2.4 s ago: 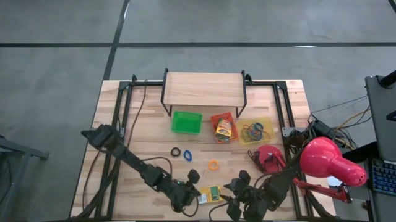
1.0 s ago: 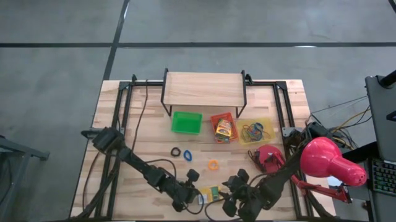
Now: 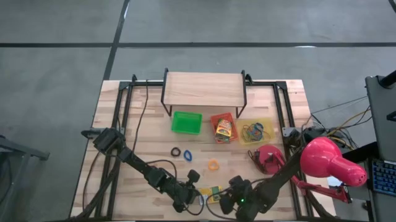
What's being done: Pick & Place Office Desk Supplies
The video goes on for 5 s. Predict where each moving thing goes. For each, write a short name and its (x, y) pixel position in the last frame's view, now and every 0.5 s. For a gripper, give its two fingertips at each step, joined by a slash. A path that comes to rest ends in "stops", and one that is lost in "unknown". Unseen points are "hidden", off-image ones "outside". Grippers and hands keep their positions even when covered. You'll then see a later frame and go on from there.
robot's right gripper: (221, 196)/(226, 192) (222, 196)/(228, 193) (219, 195)/(224, 192) (217, 194)/(221, 191) (211, 195)/(216, 191) stops

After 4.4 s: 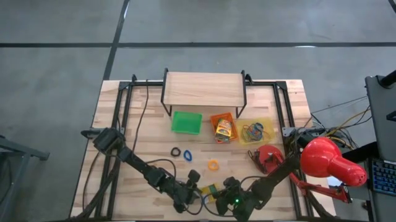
yellow and green crayon box: (210, 193) (210, 193) (210, 193) (210, 193) (211, 191) (211, 189) (213, 176) (218, 149) (225, 136) (227, 132) (226, 130)
robot's left gripper: (202, 192)/(199, 197) (203, 188)/(199, 197) (189, 174)/(187, 181) (163, 149)/(162, 156) (155, 137)/(155, 144) stops
robot's right gripper: (213, 194)/(214, 193) (213, 194)/(214, 193) (213, 194)/(214, 193) (212, 193)/(213, 192) (212, 192)/(213, 191) (212, 190)/(213, 189) (214, 175)/(215, 174) (219, 145)/(220, 145) (227, 133)/(228, 132) (231, 126)/(232, 125) (230, 128)/(231, 127)

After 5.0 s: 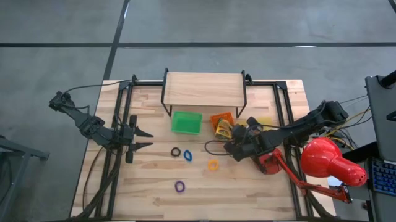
robot's right gripper: (230, 128)/(231, 127) (229, 126)/(230, 125) (228, 127)/(229, 126) (226, 128)/(228, 126) (224, 129)/(227, 126) (218, 132)/(223, 128) (217, 133)/(223, 127) (213, 139)/(218, 132) (213, 151)/(215, 143) (211, 164)/(212, 155) (212, 168)/(212, 159)

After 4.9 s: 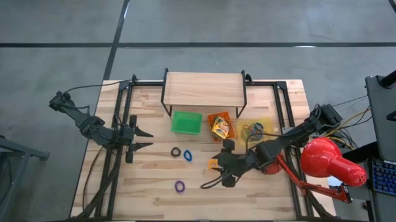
orange hair tie: (213, 165) (213, 165) (213, 165) hidden hidden hidden (209, 162) (196, 138) (188, 125) (184, 123) (182, 123)
robot's right gripper: (212, 168)/(213, 159) (210, 177)/(209, 168) (210, 176)/(211, 168) (211, 175)/(212, 168) (212, 172)/(212, 168) (212, 171)/(212, 170) (208, 169)/(209, 168) (193, 146)/(194, 144) (186, 123)/(187, 122) (183, 126)/(184, 126) (182, 127)/(184, 125)

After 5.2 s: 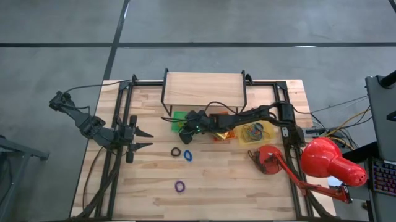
robot's right gripper: (182, 127)/(184, 125) (182, 127)/(184, 125) (176, 131)/(178, 127) (185, 148)/(186, 143) (189, 162)/(189, 158) (190, 164)/(190, 159) (189, 164)/(188, 159) (188, 161)/(188, 158) stops

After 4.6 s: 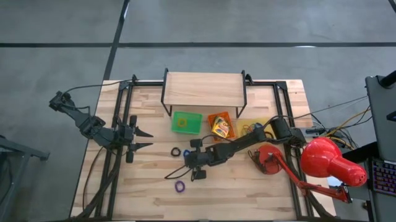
blue hair tie: (187, 155) (187, 155) (185, 155) (182, 151) (179, 141) (183, 124) (186, 122) (189, 123) hidden hidden hidden
robot's right gripper: (189, 160)/(188, 159) (188, 159)/(188, 158) (186, 158)/(186, 157) (183, 153)/(183, 152) (180, 143)/(180, 142) (184, 124)/(184, 123) (186, 120)/(186, 119) (189, 125)/(189, 124) stops

